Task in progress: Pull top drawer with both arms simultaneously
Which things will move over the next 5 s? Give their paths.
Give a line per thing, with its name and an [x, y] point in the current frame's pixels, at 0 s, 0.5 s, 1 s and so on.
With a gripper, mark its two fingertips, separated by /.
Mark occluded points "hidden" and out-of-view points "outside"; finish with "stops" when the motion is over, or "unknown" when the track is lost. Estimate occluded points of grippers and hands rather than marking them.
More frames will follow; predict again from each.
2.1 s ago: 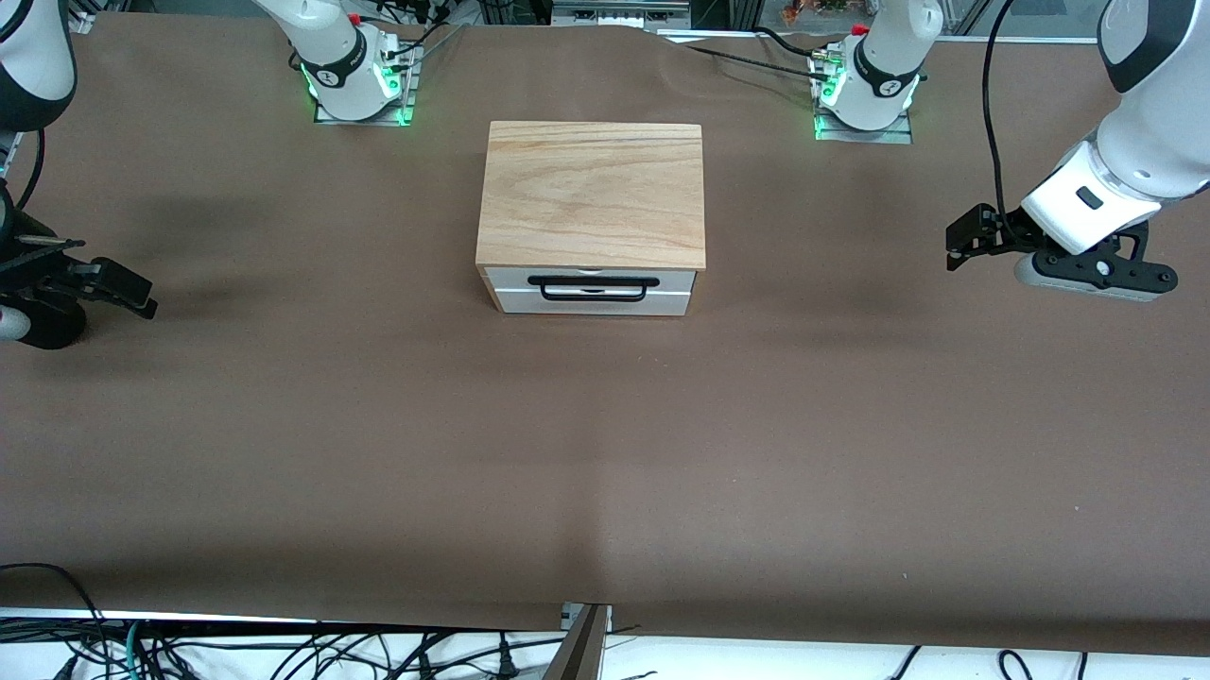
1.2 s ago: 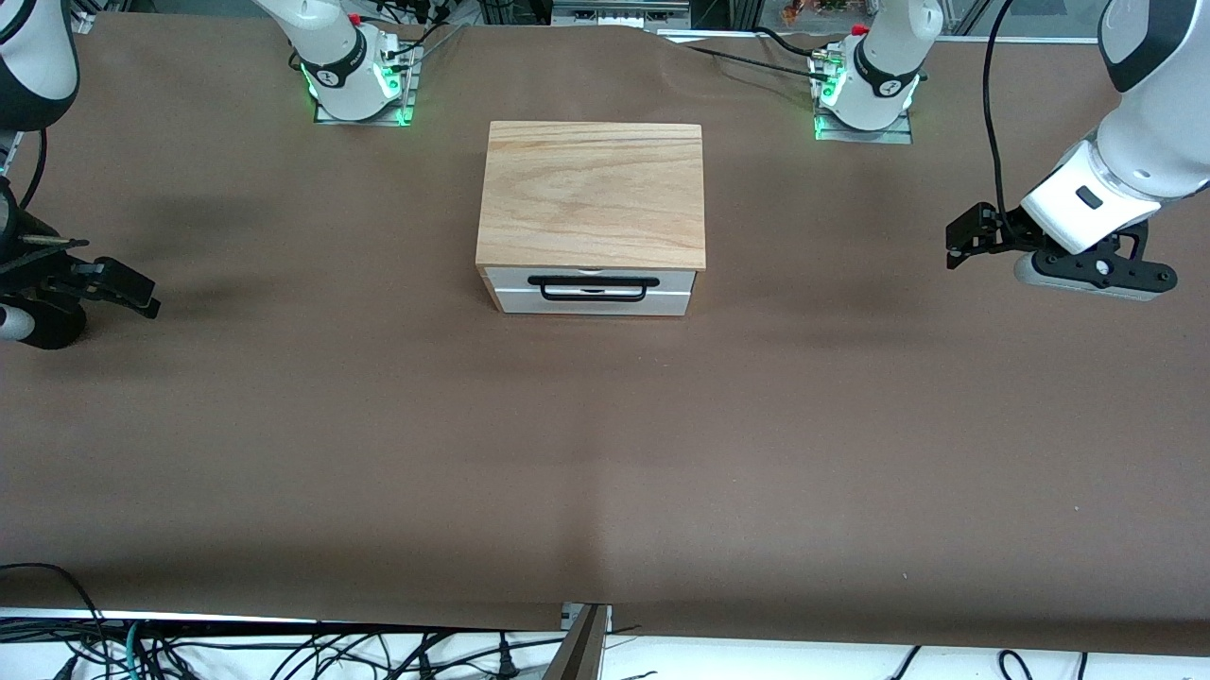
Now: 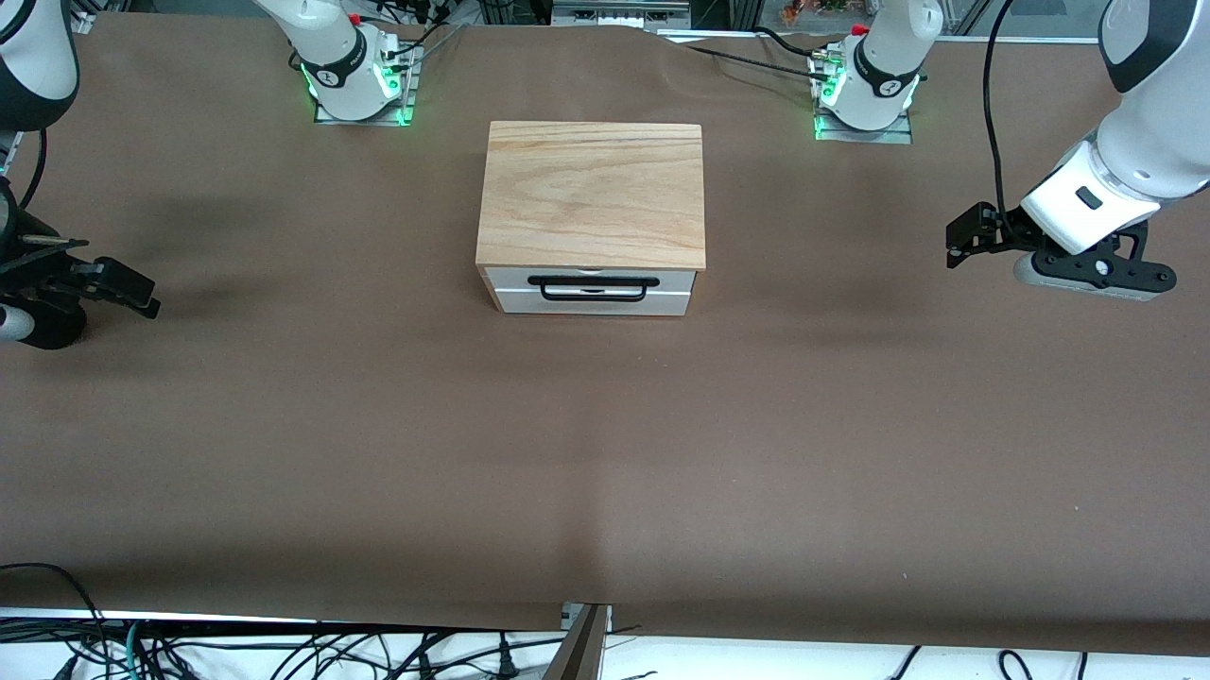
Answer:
robot's left gripper: [951, 261]/[1024, 272] [931, 256]/[1000, 268] [863, 253]/[917, 268] [770, 267]/[803, 289] [670, 275]/[690, 299] [647, 303]/[652, 328] [621, 287]/[621, 310] [620, 287]/[620, 303] stops
robot's right gripper: [78, 307]/[152, 312] [79, 307]/[152, 312] [129, 323]/[195, 327] [252, 339]/[292, 341] [357, 353]/[367, 346] [442, 349]/[441, 332] [514, 336]/[511, 316] [538, 319]/[535, 301] [553, 304]/[550, 288] [559, 299]/[558, 290] [560, 292]/[558, 282]

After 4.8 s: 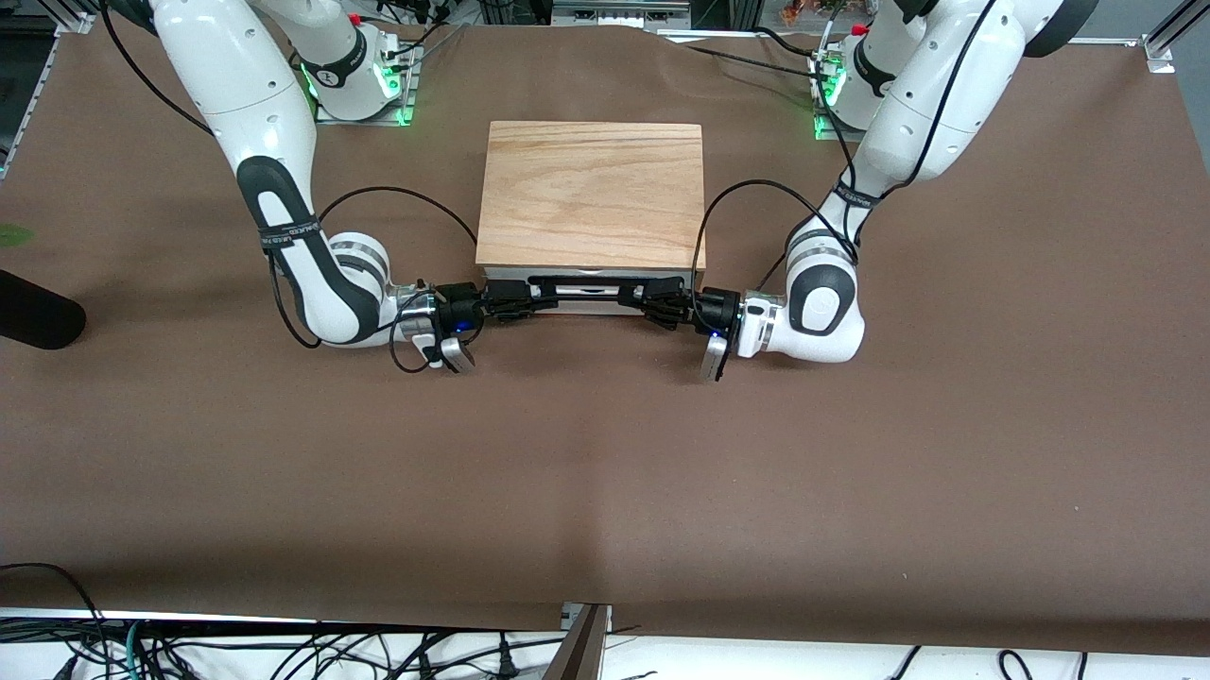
white-fronted wooden drawer with black handle: [592, 213] [592, 213] [592, 213] [591, 222] [589, 243] [588, 261] [588, 264] [588, 267] [588, 270] [586, 279] [586, 285]
robot's left gripper: [619, 292]/[619, 297] [619, 292]/[619, 297] [619, 292]/[619, 297] [620, 300]/[620, 305] [618, 327]/[619, 331] [617, 343]/[618, 347] [616, 345]/[616, 349] [616, 345]/[616, 349] [616, 345]/[616, 349] [615, 360]/[616, 364] [612, 368]/[613, 371]
robot's right gripper: [560, 298]/[558, 289] [561, 288]/[559, 278] [561, 288]/[560, 284] [562, 297]/[561, 293] [560, 324]/[559, 320] [558, 340]/[557, 337] [558, 344]/[557, 341] [559, 345]/[557, 342] [559, 345]/[557, 342] [556, 356]/[555, 353] [554, 366]/[552, 363]

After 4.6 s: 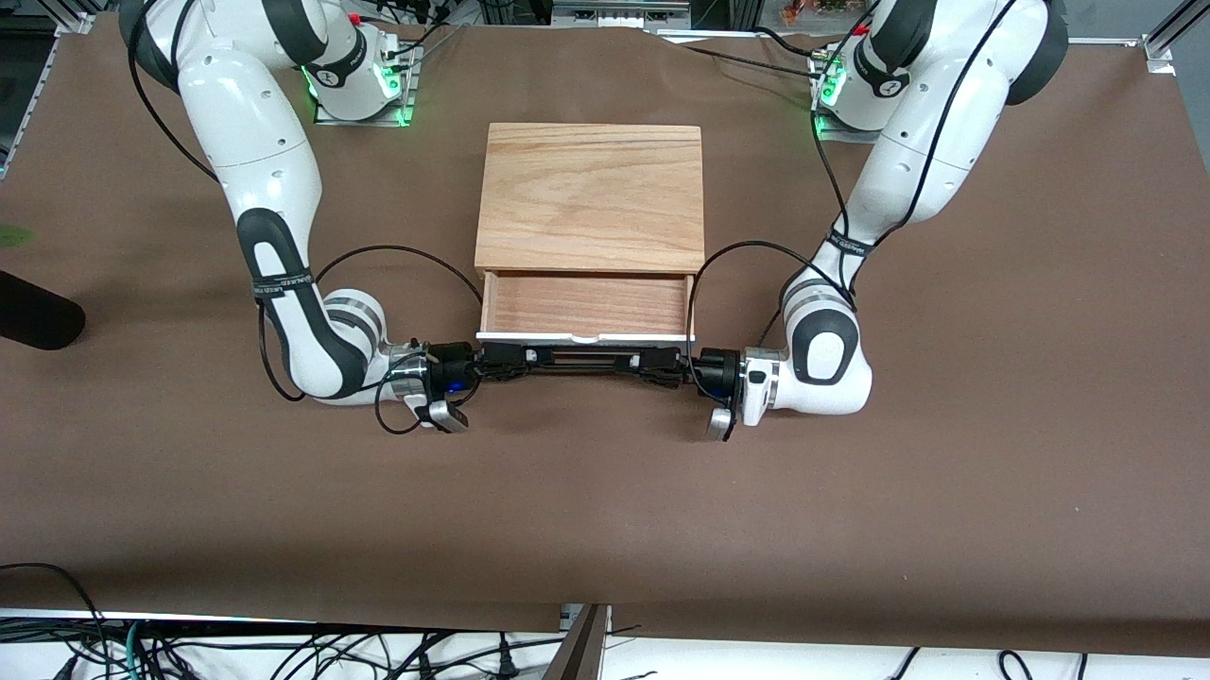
robot's left gripper: [615, 362]/[616, 365] [612, 368]/[613, 371] [612, 365]/[615, 373] [619, 361]/[623, 378] [621, 365]/[626, 380] [659, 381]/[660, 403] [683, 385]/[694, 412] [759, 383]/[784, 418] [852, 354]/[895, 395] [914, 297]/[982, 326] [972, 264]/[1047, 276]
robot's right gripper: [556, 357]/[555, 354] [554, 366]/[552, 363] [551, 374]/[550, 371] [551, 375]/[550, 372] [499, 431]/[496, 422] [501, 433]/[498, 422] [463, 440]/[468, 429] [392, 433]/[414, 425] [322, 421]/[362, 424] [199, 389]/[262, 389] [50, 302]/[118, 311]

